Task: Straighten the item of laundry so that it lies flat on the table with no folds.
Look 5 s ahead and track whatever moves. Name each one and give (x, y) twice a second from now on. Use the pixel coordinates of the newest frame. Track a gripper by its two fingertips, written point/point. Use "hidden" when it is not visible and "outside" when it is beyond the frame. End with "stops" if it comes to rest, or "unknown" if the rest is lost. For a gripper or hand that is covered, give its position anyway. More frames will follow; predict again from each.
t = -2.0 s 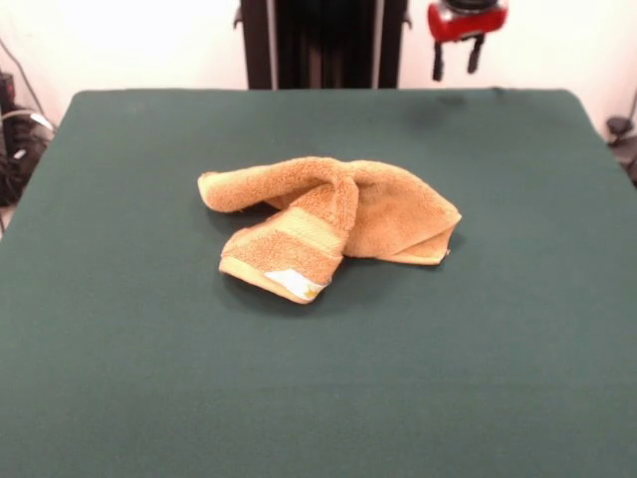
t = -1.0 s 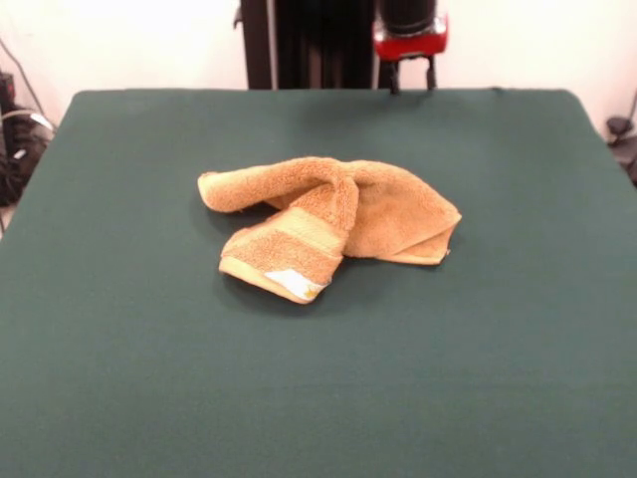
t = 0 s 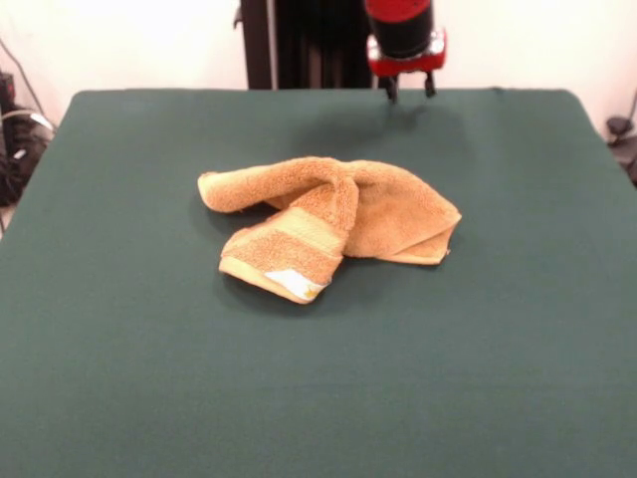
orange towel: (326, 221) (326, 221) (326, 221) (326, 221) (326, 221) (318, 232) (315, 236) stops
gripper: (425, 95)/(398, 97) (422, 119)/(393, 120) (429, 117)/(399, 118) (425, 114)/(393, 115) (397, 150)/(363, 149) (373, 208)/(339, 206) (369, 223)/(335, 220) (367, 218)/(333, 215) (359, 194)/(321, 191) (331, 150)/(287, 147) (294, 227)/(250, 219)

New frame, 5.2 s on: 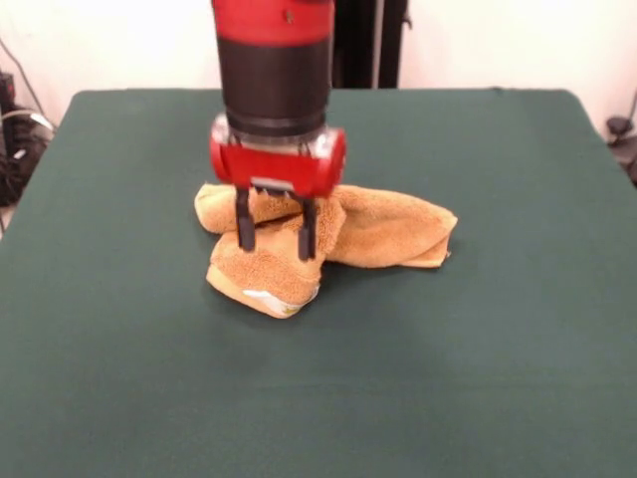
orange towel: (314, 238) (324, 230) (322, 227) (316, 226) stops
gripper: (300, 257)/(257, 249) (351, 270)/(313, 263) (309, 287)/(275, 280) (311, 285)/(276, 281) (312, 285)/(276, 282) (311, 286)/(275, 284) (310, 286)/(275, 285) (310, 286)/(275, 285) (309, 286)/(275, 285) (281, 287)/(277, 287) (282, 286)/(278, 286)

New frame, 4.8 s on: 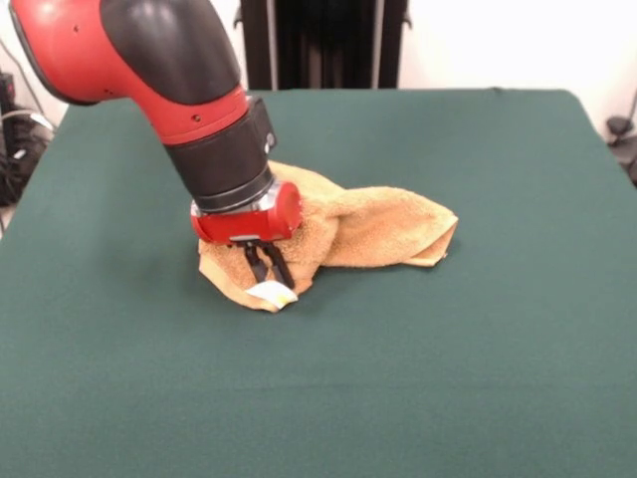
gripper: (282, 286)/(278, 286) (282, 286)/(278, 286) (300, 285)/(280, 286) (310, 287)/(276, 287) (309, 293)/(275, 289) (310, 293)/(275, 289) (299, 292)/(270, 289) (284, 291)/(278, 290) stops

